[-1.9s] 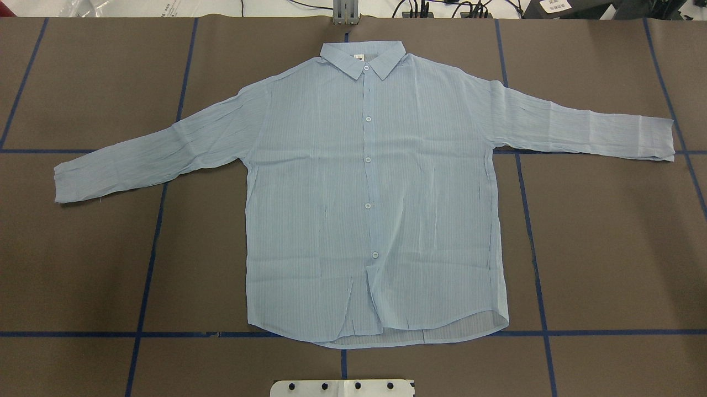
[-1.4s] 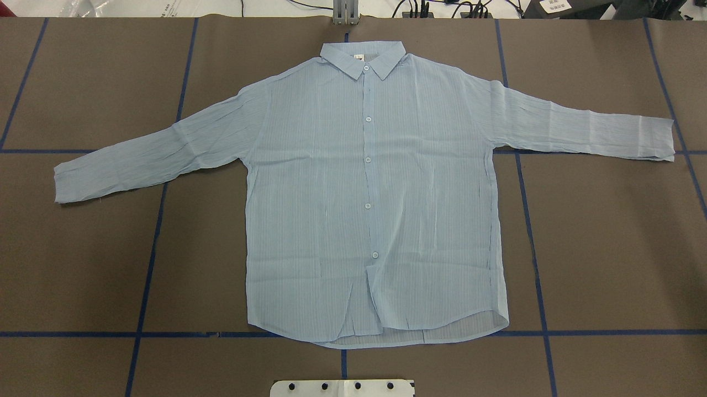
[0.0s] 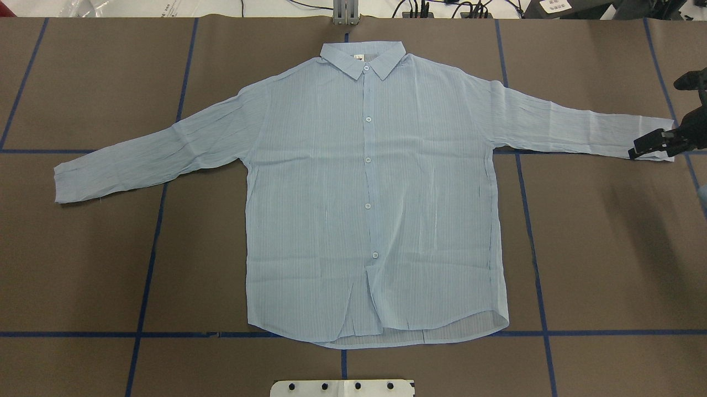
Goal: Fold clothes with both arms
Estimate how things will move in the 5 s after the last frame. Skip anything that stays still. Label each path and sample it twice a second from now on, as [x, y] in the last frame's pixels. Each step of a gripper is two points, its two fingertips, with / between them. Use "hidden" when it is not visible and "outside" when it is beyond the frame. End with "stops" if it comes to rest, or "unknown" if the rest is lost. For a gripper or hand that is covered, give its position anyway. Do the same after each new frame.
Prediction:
robot's right gripper: [631, 155]/[667, 153] [653, 148]/[686, 141] [660, 140]/[693, 133] [659, 145]/[689, 139] [656, 150]/[684, 145] [658, 151]/[679, 148] [662, 151]/[673, 149] [667, 150]/[667, 150] [661, 151]/[673, 149] stops

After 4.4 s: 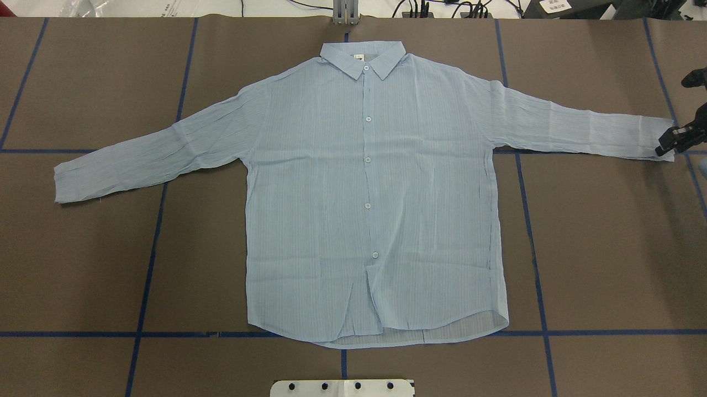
light blue button-up shirt: [370, 189] [370, 189] [370, 189] [371, 189] [371, 189] [369, 189] [363, 190] [355, 193] [349, 194] stops
robot's right gripper: [659, 152]/[677, 149] [659, 153]/[678, 150] [661, 156]/[680, 153] [662, 156]/[678, 154] [665, 150]/[667, 150] [658, 129]/[659, 129] [620, 87]/[621, 87] [516, 59]/[517, 59] [403, 67]/[404, 67] [358, 84]/[359, 83] [336, 107]/[337, 107]

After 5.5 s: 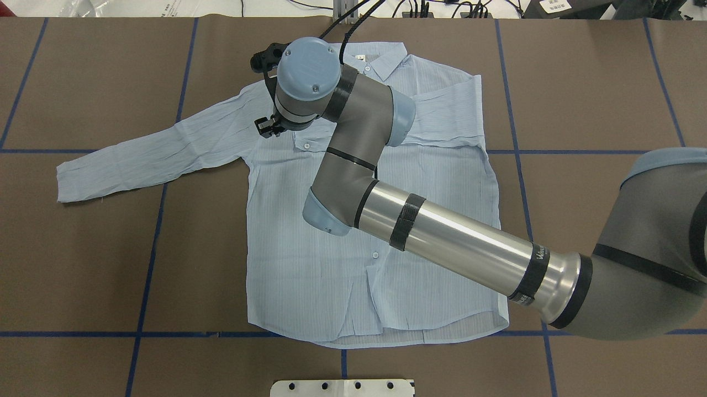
robot's left gripper: outside outside outside outside outside/[14, 145] outside/[39, 160] [40, 191]/[73, 180] [48, 195]/[76, 185] [49, 196]/[73, 188] [54, 199]/[75, 192] [58, 200]/[74, 195]
robot's right gripper: [281, 131]/[300, 123] [277, 124]/[317, 112] [366, 94]/[407, 88] [473, 85]/[512, 77] [553, 72]/[590, 62] [569, 78]/[607, 68] stops

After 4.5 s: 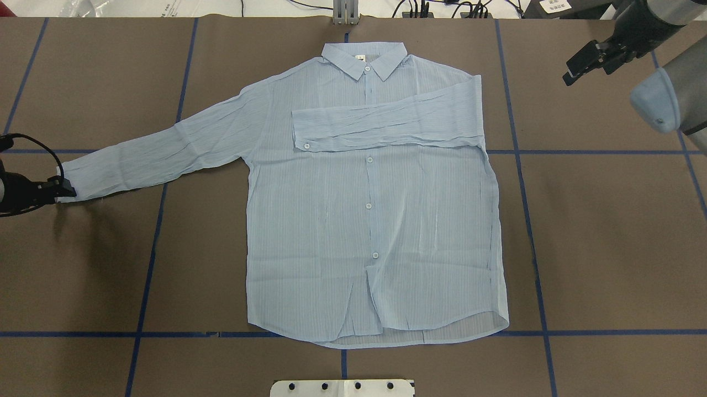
light blue button-up shirt: [347, 195] [347, 195] [345, 195] [345, 195] [349, 195] [354, 196] [361, 197] [366, 198] stops
robot's left gripper: [54, 199]/[75, 192] [58, 200]/[74, 195] [60, 200]/[67, 198] [66, 195]/[67, 195] [80, 182]/[80, 181] [130, 149]/[131, 149] [206, 112]/[207, 112] [278, 74]/[279, 74] [319, 51]/[319, 50] [341, 64]/[342, 64] [368, 96]/[368, 96]
robot's right gripper: [567, 82]/[604, 71] [566, 82]/[604, 71] [567, 82]/[604, 72] [569, 83]/[606, 73] [576, 87]/[613, 77] [589, 97]/[627, 87] [601, 106]/[641, 96] [607, 108]/[648, 99] [612, 113]/[653, 104] stops

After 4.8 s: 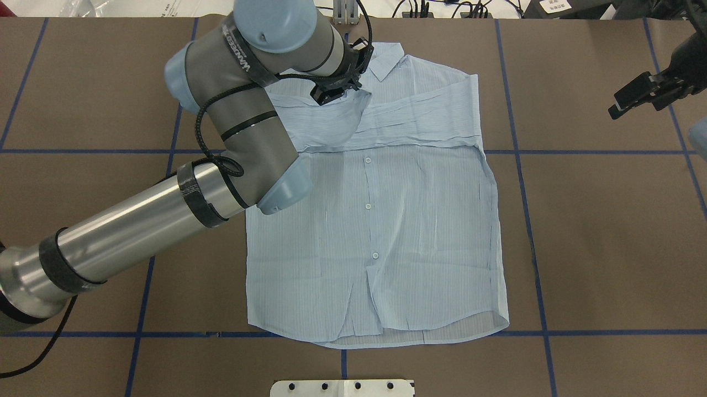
robot's left gripper: [356, 85]/[356, 84] [379, 104]/[380, 103] [387, 104]/[387, 104] [393, 100]/[393, 100] [394, 98]/[394, 98] [412, 112]/[424, 114] [403, 116]/[441, 124] [363, 123]/[404, 133] [275, 143]/[318, 153] [211, 177]/[254, 186] [188, 187]/[231, 195]
robot's right gripper: [613, 115]/[653, 106] [613, 116]/[654, 108] [616, 118]/[657, 110] [617, 117]/[658, 109] [618, 116]/[659, 108] [618, 115]/[659, 108] [615, 112]/[656, 106] [610, 113]/[649, 111] [583, 133]/[626, 131] [527, 186]/[574, 185] [484, 251]/[531, 251]

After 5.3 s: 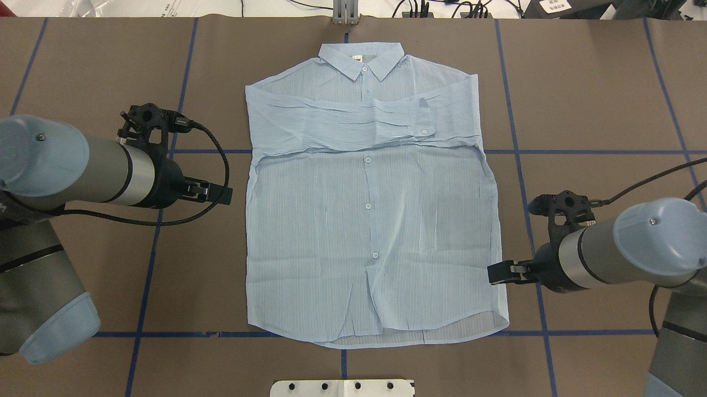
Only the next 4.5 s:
robot's left gripper: [186, 189]/[229, 197] [188, 191]/[231, 199] [191, 192]/[234, 200] [191, 193]/[234, 200] [192, 192]/[235, 200] [192, 192]/[235, 200] [192, 192]/[235, 199] [191, 192]/[235, 199] [192, 205]/[236, 208] [224, 273]/[265, 266]
robot's right gripper: [492, 277]/[537, 276] [495, 292]/[539, 291] [488, 306]/[531, 304] [482, 317]/[518, 314] [487, 312]/[517, 310] [486, 310]/[514, 308] [493, 305]/[505, 304] [499, 302]/[499, 302] [500, 298]/[500, 298] [499, 292]/[499, 292]

